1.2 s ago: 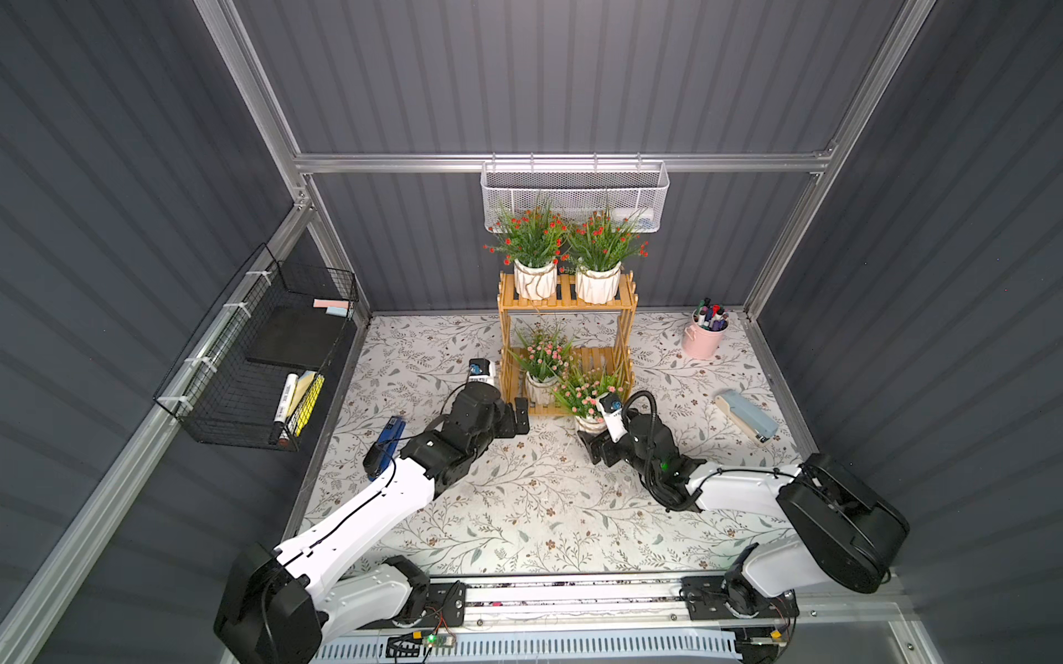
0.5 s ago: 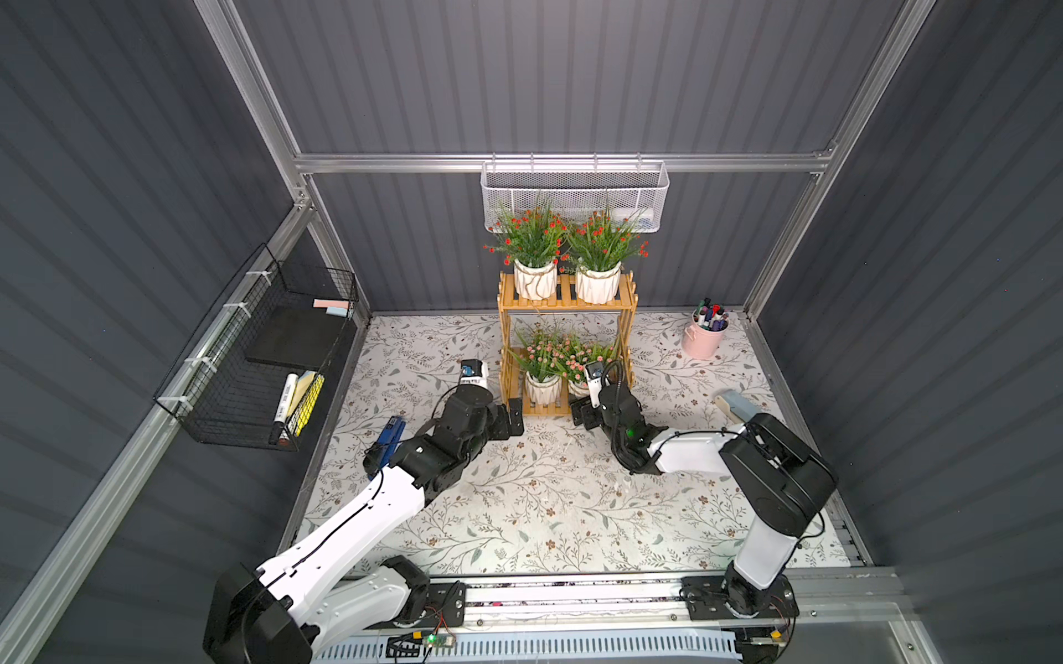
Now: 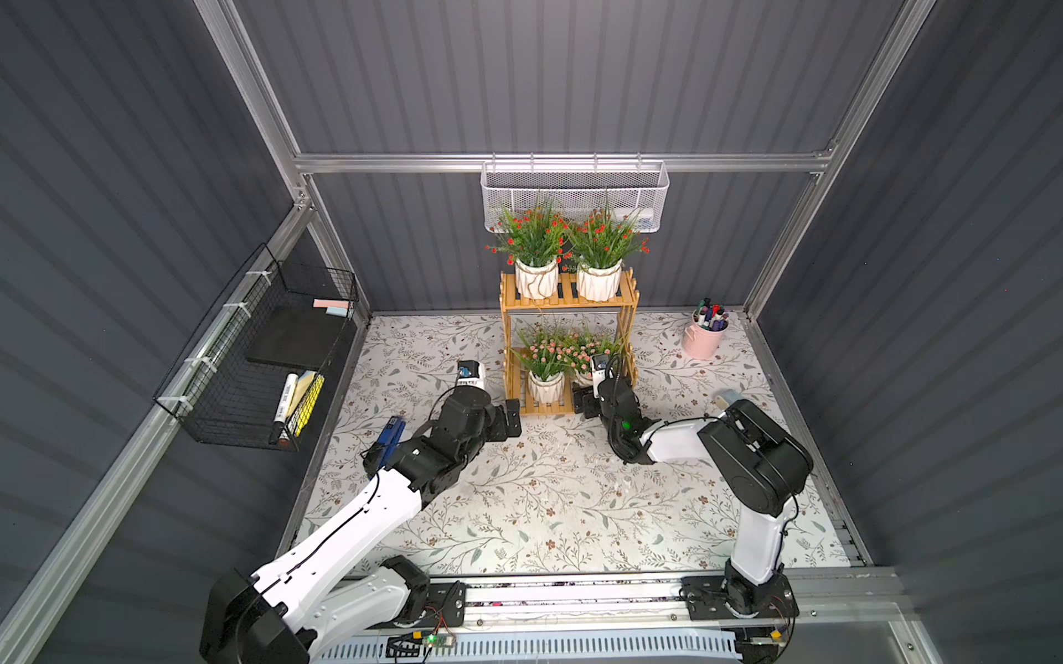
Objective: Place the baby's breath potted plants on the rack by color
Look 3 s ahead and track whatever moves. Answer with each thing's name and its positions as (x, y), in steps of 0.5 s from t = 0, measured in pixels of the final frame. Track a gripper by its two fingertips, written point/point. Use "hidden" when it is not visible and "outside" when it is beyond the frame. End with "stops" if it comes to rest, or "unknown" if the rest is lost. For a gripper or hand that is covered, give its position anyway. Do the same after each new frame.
robot's left gripper: (474, 405)/(518, 403) (474, 402)/(518, 400) (477, 399)/(521, 397) (485, 395)/(528, 394) (439, 370)/(481, 359) (411, 410)/(451, 402) (413, 390)/(453, 385)
robot's right gripper: (576, 381)/(609, 372) (573, 375)/(606, 368) (573, 372)/(609, 365) (586, 367)/(626, 361) (631, 383)/(677, 373) (683, 370)/(728, 367) (687, 397)/(726, 398)

